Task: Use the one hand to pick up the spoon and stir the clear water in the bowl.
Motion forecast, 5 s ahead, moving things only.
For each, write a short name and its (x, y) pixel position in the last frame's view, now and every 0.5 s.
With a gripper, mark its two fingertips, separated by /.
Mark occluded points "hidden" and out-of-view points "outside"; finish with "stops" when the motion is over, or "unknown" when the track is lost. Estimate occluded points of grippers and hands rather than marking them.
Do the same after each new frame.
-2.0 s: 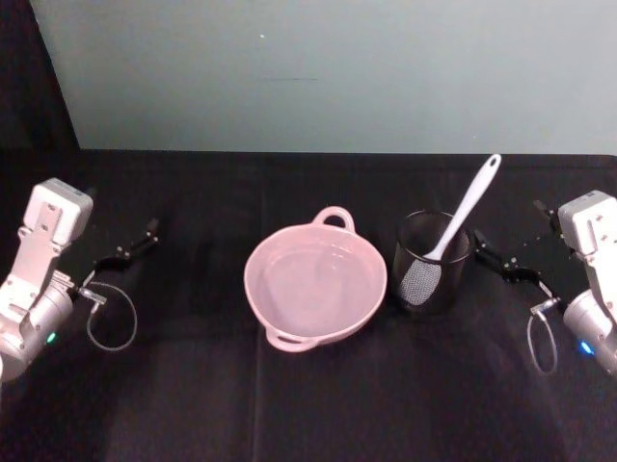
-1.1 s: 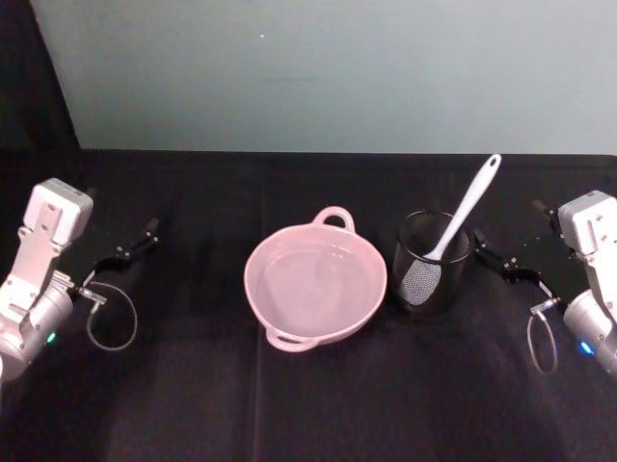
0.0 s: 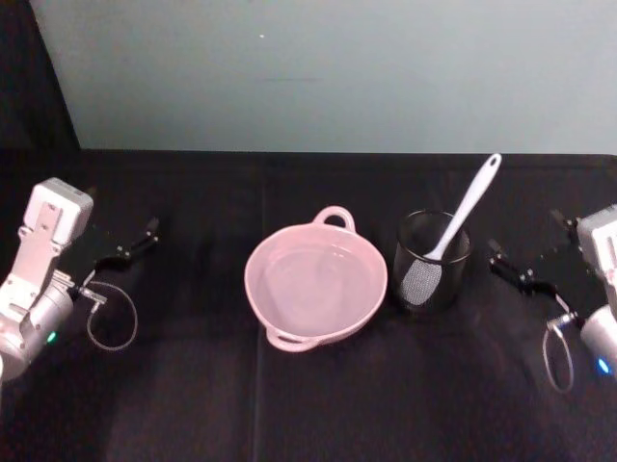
white silicone spatula: (451, 231) (451, 231) (451, 231) (451, 231) (451, 231) (452, 224) (457, 191) (463, 158) (466, 139) (458, 139) (412, 148)
robot's right gripper: (492, 246)/(550, 217) (488, 228)/(549, 207) (471, 190)/(514, 189) (467, 173)/(493, 183) (467, 170)/(484, 177) (477, 172)/(483, 175) (477, 160)/(482, 160) (475, 95)/(481, 92) (474, 73)/(480, 70) (474, 75)/(480, 72) (395, 83)/(401, 78)

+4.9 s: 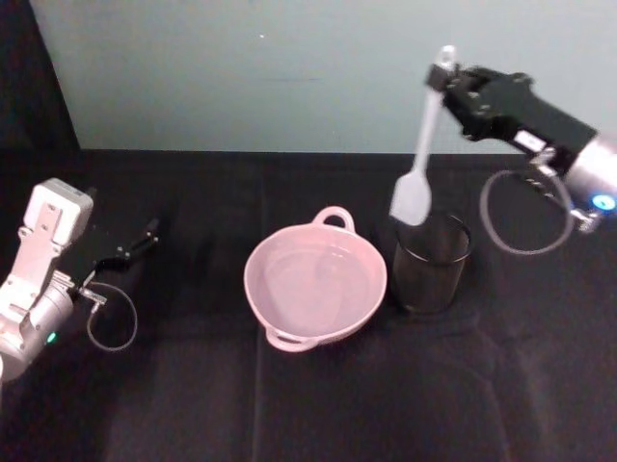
white silicone spatula: (425, 139) (361, 186) (310, 218) (292, 221) (323, 202) (330, 219) (292, 228) (291, 207) (329, 202) (328, 222) (301, 218)
robot's right gripper: (427, 76)/(433, 72) (334, 132)/(340, 127) (297, 185)/(303, 180) (274, 173)/(280, 168) (321, 151)/(327, 146) (323, 175)/(329, 170) (275, 181)/(281, 176) (276, 154)/(282, 149) (327, 150)/(333, 145) (317, 180)/(323, 175) (277, 176)/(283, 171)

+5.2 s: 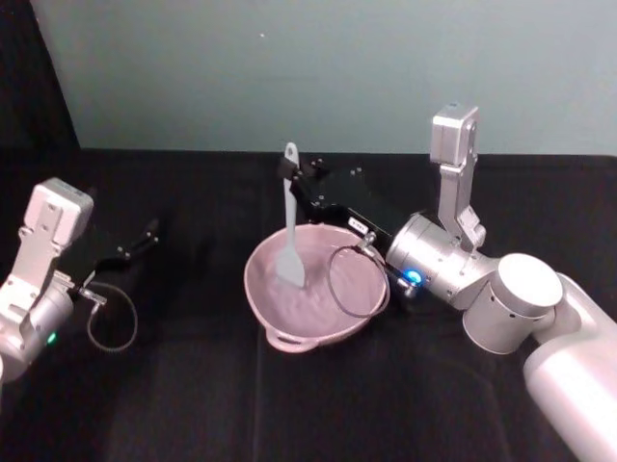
white silicone spatula: (290, 217) (339, 200) (342, 220) (304, 229) (309, 219) (341, 204) (335, 218) (289, 228) (295, 212) (342, 203) (333, 219)
robot's right gripper: (283, 165)/(289, 161) (336, 148)/(342, 145) (335, 170)/(341, 166) (293, 182)/(299, 178) (284, 161)/(290, 156) (340, 147)/(346, 144) (329, 173)/(335, 169) (276, 182)/(282, 178) (280, 160)/(286, 156) (340, 148)/(346, 144) (335, 166)/(341, 162)

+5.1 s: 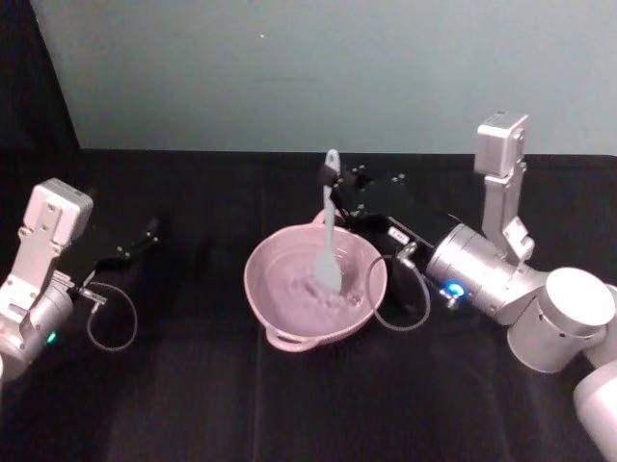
white silicone spatula: (329, 223) (278, 236) (289, 217) (334, 203) (335, 217) (287, 233) (277, 218) (327, 198) (321, 214) (288, 231) (366, 190)
robot's right gripper: (321, 173)/(327, 169) (260, 188)/(266, 183) (279, 163)/(285, 160) (339, 146)/(346, 143) (337, 165)/(344, 161) (267, 182)/(273, 177) (253, 161)/(259, 157) (318, 145)/(324, 141) (310, 166)/(316, 162) (274, 175)/(280, 171) (362, 92)/(369, 87)

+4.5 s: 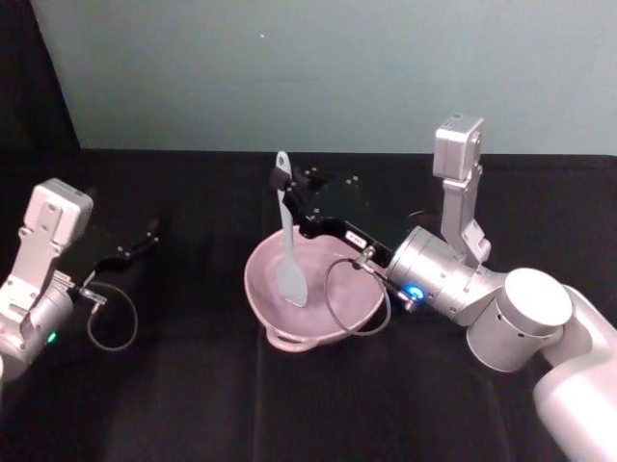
white silicone spatula: (288, 231) (366, 190) (443, 149) (457, 177) (460, 212) (456, 219) (451, 225) stops
robot's right gripper: (274, 175)/(280, 171) (362, 92)/(369, 87) (459, 75)/(467, 72) (474, 120)/(480, 119) (492, 153)/(496, 154) (487, 160)/(491, 161) (480, 165)/(485, 166) (475, 167)/(493, 171) (474, 204)/(518, 202) (515, 234)/(567, 226) (501, 214)/(553, 201)

